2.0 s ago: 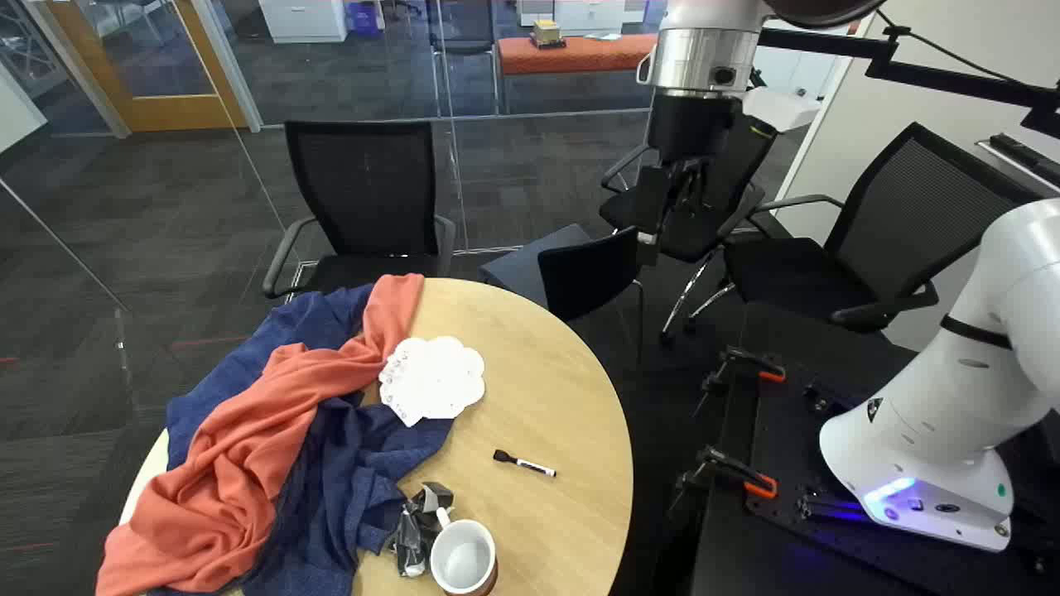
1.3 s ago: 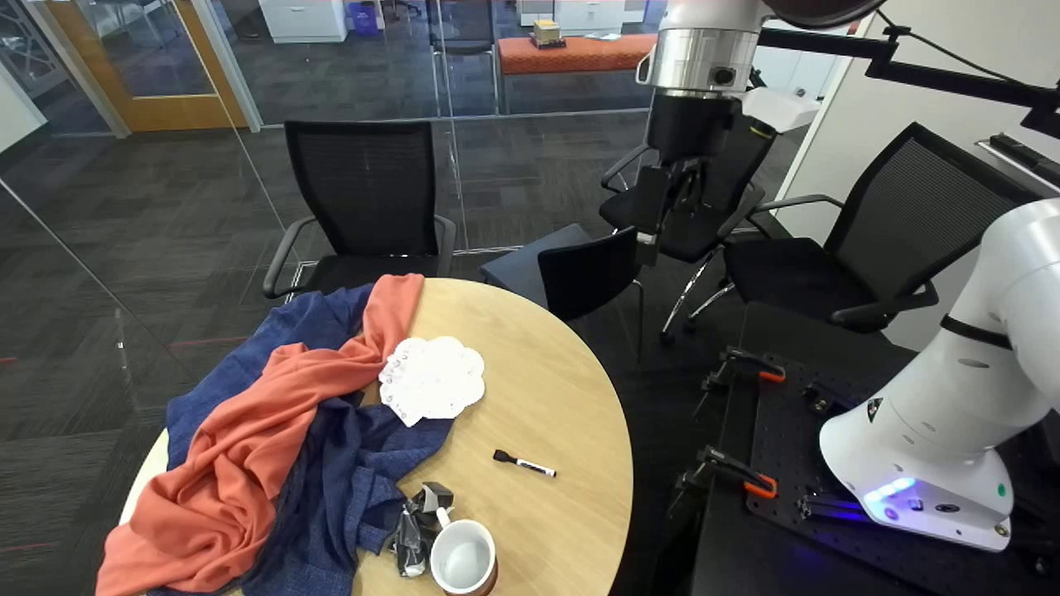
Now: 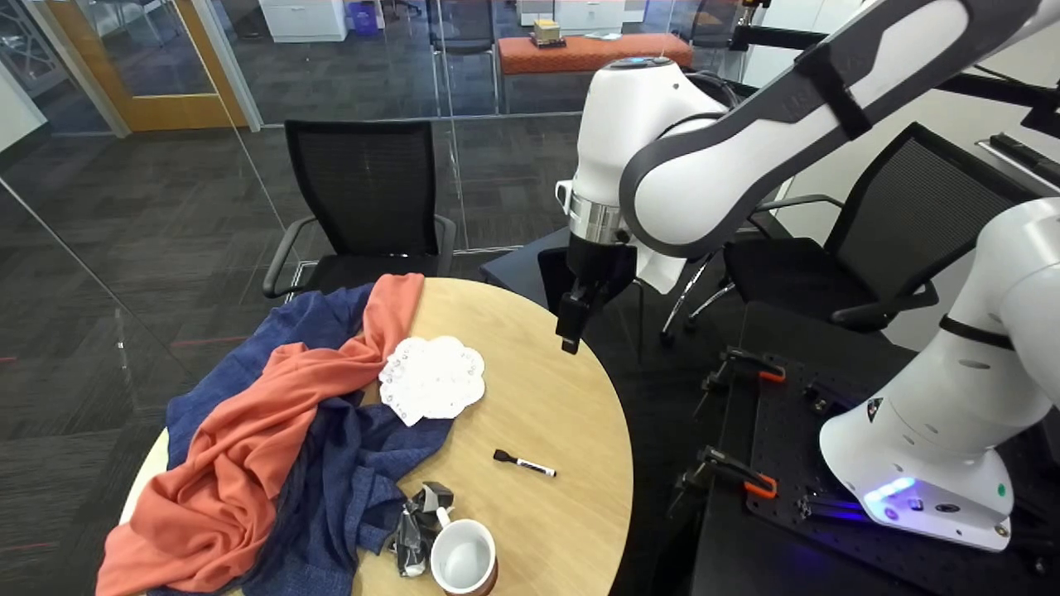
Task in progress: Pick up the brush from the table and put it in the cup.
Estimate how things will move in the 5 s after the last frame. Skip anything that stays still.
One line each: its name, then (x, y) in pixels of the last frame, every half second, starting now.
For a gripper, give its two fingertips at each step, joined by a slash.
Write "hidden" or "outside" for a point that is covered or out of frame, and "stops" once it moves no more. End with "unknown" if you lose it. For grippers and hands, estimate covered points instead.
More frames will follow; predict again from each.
gripper: (591, 313)/(569, 348) (591, 314)/(569, 349) (578, 329)/(557, 366) (567, 372)/(549, 413) (540, 400)/(523, 443) (533, 408)/(516, 449) (533, 414)/(517, 455) (533, 424)/(519, 466) (527, 433)/(513, 476) (522, 432)/(508, 475) (518, 441)/(509, 470)

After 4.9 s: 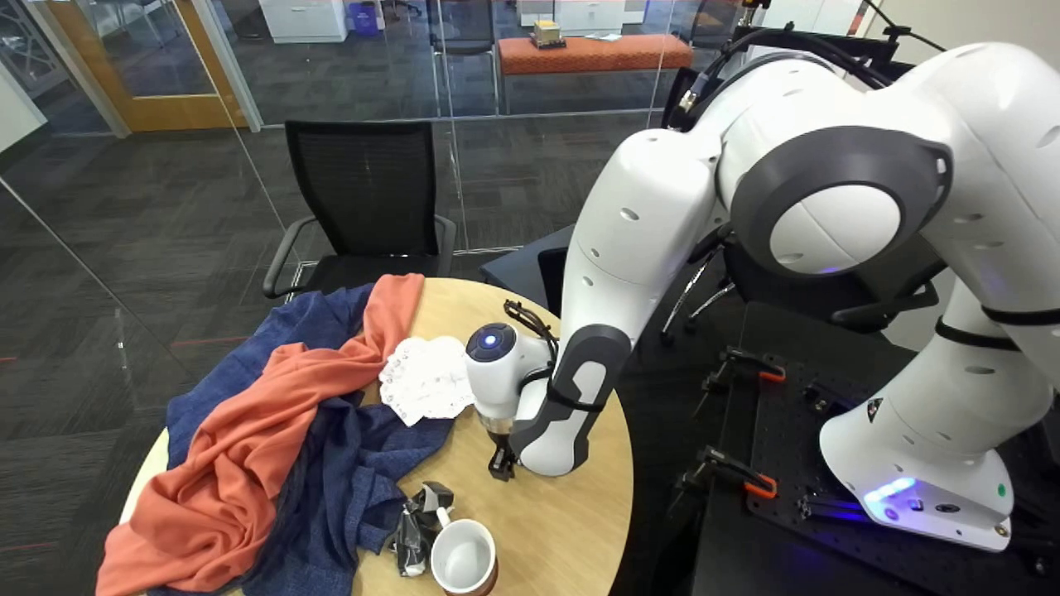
small black and white brush: (525, 464) (517, 464) (504, 462) (486, 451) (486, 439) (490, 434) (482, 437) (465, 443) (447, 459) (433, 480) (431, 503)
gripper: (520, 439)/(509, 472) (510, 452)/(507, 461) (499, 453)/(496, 461) (473, 444)/(471, 454) (465, 428)/(464, 438) (469, 428)/(468, 439) (463, 429)/(462, 440) (441, 437)/(442, 449) (423, 455)/(427, 466) (415, 475)/(421, 485) (416, 503)/(423, 513)

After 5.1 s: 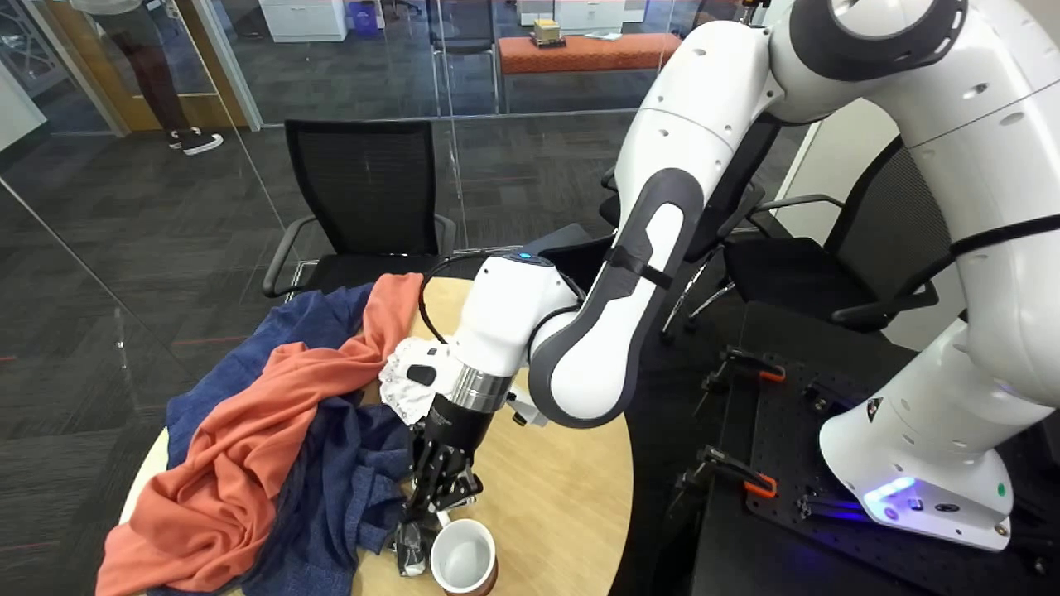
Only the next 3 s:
small black and white brush: (431, 507) (429, 530) (431, 542) (434, 553) (443, 560) (456, 565) (459, 565)
gripper: (416, 506)/(423, 516) (416, 530)/(425, 539) (417, 548)/(426, 557) (418, 556)/(427, 565) (419, 545)/(441, 568) (396, 530)/(440, 575) (370, 496)/(408, 551)

